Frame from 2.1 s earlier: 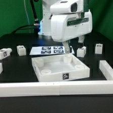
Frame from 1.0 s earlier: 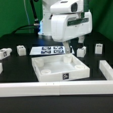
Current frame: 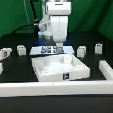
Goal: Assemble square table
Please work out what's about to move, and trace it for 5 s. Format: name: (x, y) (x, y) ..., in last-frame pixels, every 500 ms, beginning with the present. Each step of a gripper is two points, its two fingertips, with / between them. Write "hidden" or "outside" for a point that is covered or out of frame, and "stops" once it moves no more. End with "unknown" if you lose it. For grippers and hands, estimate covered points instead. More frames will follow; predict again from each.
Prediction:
white square tabletop: (60, 68) (60, 68) (60, 68) (60, 68) (60, 68) (60, 68) (65, 70) (82, 73) stops
gripper: (60, 51)/(59, 47) (53, 53)/(50, 48) (51, 57)/(47, 52) (48, 65)/(44, 59) (46, 62)/(46, 62) (46, 62)/(46, 62) (55, 62)/(55, 61) (70, 66)/(70, 65) (70, 66)/(70, 65) (71, 69)/(69, 62) (71, 69)/(69, 62)

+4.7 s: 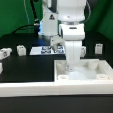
gripper: (71, 69)/(69, 62) (71, 69)/(69, 62) (79, 56)/(79, 49) (86, 50)/(89, 45) (90, 46)/(100, 43) (90, 43)/(105, 41) (92, 44)/(108, 43) (92, 43)/(108, 43) (91, 42)/(107, 42) (92, 44)/(108, 45) (95, 45)/(110, 46)

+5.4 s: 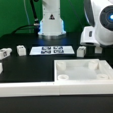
white table leg: (99, 49) (99, 48) (98, 48) (99, 48) (101, 48) (98, 40) (96, 29) (97, 27) (95, 23) (96, 30) (102, 37)
gripper: (96, 46)/(111, 47) (96, 45)/(111, 46) (94, 47)/(108, 48) (97, 48)/(106, 49) (98, 48)/(105, 49) (94, 39)/(101, 39) (93, 30)/(101, 30) (92, 23)/(100, 22) (92, 18)/(101, 16) (89, 26)/(100, 23) (96, 26)/(107, 24)

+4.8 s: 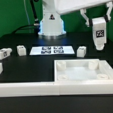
white table leg: (100, 33) (105, 42) (109, 45) (105, 48) (103, 51) (105, 58) (105, 63) (105, 65) stops
gripper: (93, 26)/(104, 24) (98, 32)/(110, 30) (103, 35)/outside (100, 38)/(111, 37) (97, 41)/(107, 40) (100, 48)/(110, 47) (100, 54)/(110, 52) (100, 56)/(110, 55) (94, 57)/outside (94, 57)/outside (96, 56)/outside

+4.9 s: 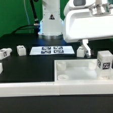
gripper: (94, 56)/outside (97, 58)/outside (89, 57)/(111, 53) (92, 61)/outside (100, 61)/outside (100, 61)/(112, 61) (99, 59)/(109, 62) (101, 58)/(108, 63) (103, 57)/(106, 62) (97, 56)/(112, 64) (95, 56)/outside

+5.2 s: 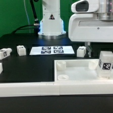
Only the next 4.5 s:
white table leg: (105, 66) (105, 66) (104, 66) stops
gripper: (95, 56)/outside (94, 59)/outside (100, 59)/(111, 59) (99, 58)/(107, 60) (106, 57)/(109, 61) (104, 57)/(112, 62) (99, 59)/outside (89, 60)/outside (97, 60)/(107, 60) (99, 59)/(107, 61)

